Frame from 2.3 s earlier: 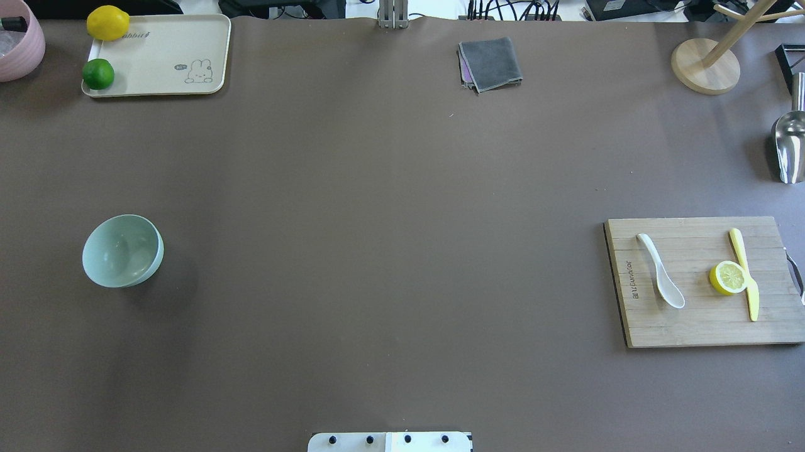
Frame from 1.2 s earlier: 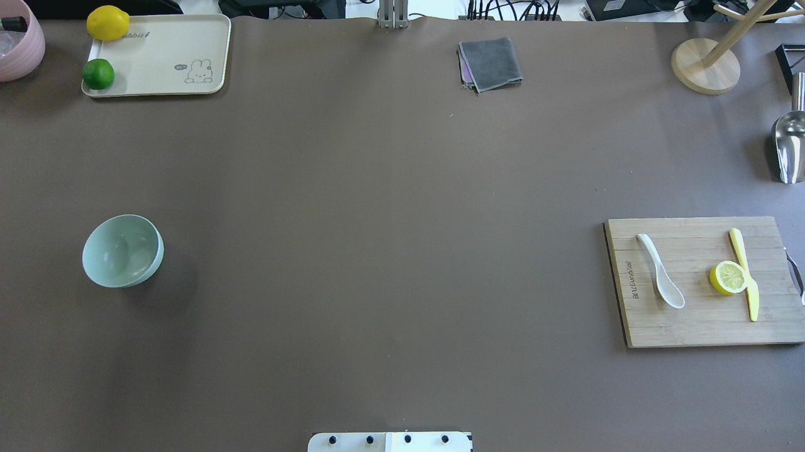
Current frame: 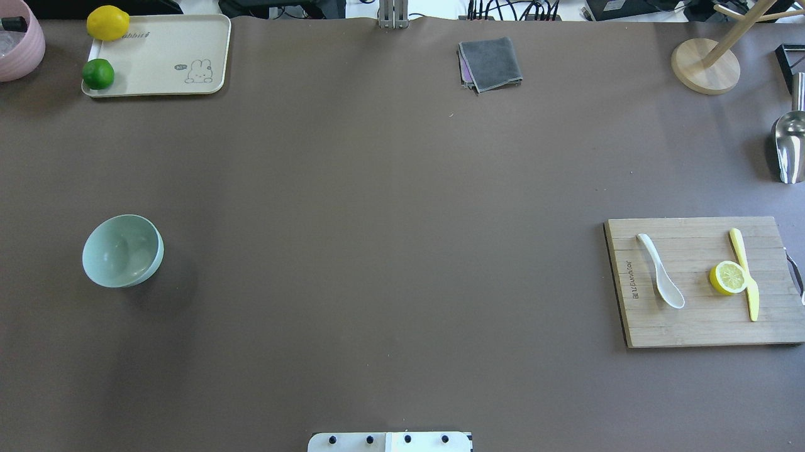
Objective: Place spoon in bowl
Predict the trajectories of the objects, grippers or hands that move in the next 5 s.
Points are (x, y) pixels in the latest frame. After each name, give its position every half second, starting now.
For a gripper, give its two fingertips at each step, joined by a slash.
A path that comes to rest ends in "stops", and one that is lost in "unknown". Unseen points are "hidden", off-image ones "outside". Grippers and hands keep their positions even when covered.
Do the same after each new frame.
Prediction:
light green bowl: (123, 251) (123, 251) (123, 251) (123, 251) (123, 251) (126, 252) (153, 244) (244, 225) (341, 249) (391, 274) (400, 287)
robot's left gripper: outside outside outside (25, 217)/(70, 217) (71, 244)/(106, 246) (87, 253)/(104, 254) (110, 245)/(111, 245) (215, 228)/(216, 228) (315, 259)/(317, 259) (356, 281)/(358, 281) (365, 292)/(367, 292)
robot's right gripper: outside outside outside (803, 195)/outside (782, 204)/outside (781, 206)/outside (768, 204)/outside (710, 223)/(754, 221) (671, 250)/(714, 245) (653, 268)/(693, 260) (640, 267)/(675, 260)

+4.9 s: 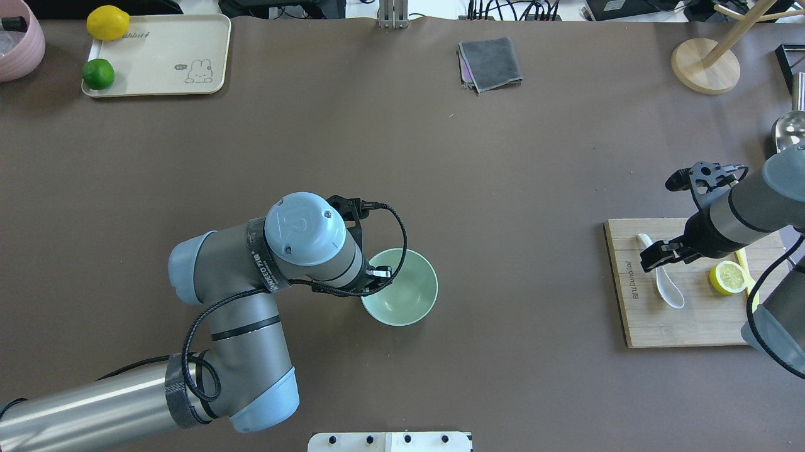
white ceramic spoon: (663, 274) (663, 274) (662, 274) (659, 274) (615, 259) (502, 261) (422, 276) (401, 280) (405, 274) stops
robot's left gripper: (363, 291)/(365, 291) (367, 292)/(369, 292) (364, 291)/(375, 291) (347, 286)/(390, 283) (297, 269)/(347, 269) (189, 246)/(238, 255) (122, 232)/(170, 247) (110, 229)/(158, 243) (81, 218)/(129, 233) outside outside
robot's right gripper: (643, 268)/(679, 260) (640, 267)/(668, 261) (640, 266)/(660, 262) (642, 264)/(650, 262) (607, 247)/(614, 246) (490, 247)/(499, 248) (406, 260)/(414, 262) (399, 270)/(409, 274) (419, 248)/(457, 261) (572, 217)/(621, 224) (742, 208)/(788, 203)

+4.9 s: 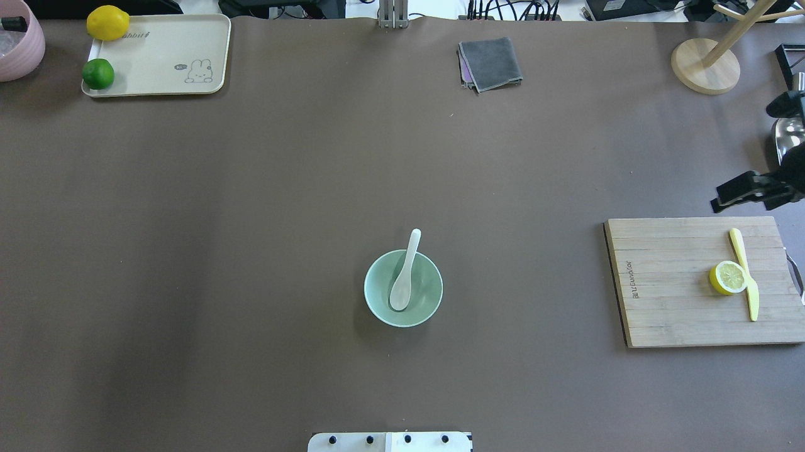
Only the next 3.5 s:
robot's right gripper: (709, 209)/(757, 206) outside outside stops

